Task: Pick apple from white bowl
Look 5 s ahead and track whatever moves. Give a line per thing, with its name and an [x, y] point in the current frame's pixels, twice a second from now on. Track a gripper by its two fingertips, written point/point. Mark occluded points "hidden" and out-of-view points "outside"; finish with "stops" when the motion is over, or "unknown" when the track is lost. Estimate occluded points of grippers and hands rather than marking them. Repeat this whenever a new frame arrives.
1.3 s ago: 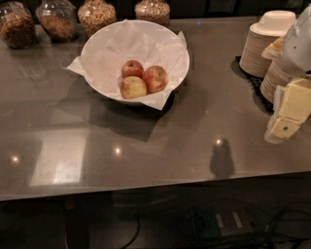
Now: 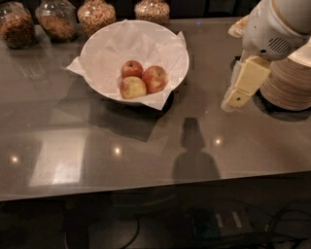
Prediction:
robot gripper with beige fingers: [226, 107]/[231, 32] [200, 95]/[206, 25] [178, 86]/[182, 20] [164, 82]/[166, 17] [163, 81]/[163, 17] [161, 81]/[160, 20] [159, 80]/[157, 31] [156, 78]/[154, 42] [156, 81]/[154, 46] [156, 85]/[154, 48] [156, 89]/[155, 53]

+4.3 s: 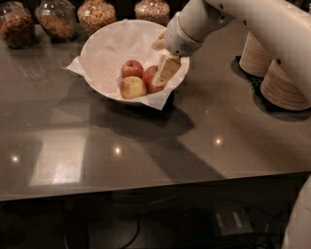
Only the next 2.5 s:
robot gripper with beige fingers: [156, 84]/[154, 47] [156, 87]/[155, 51] [155, 90]/[155, 56] [153, 91]/[153, 60] [152, 90]/[152, 64] [151, 89]/[151, 66]

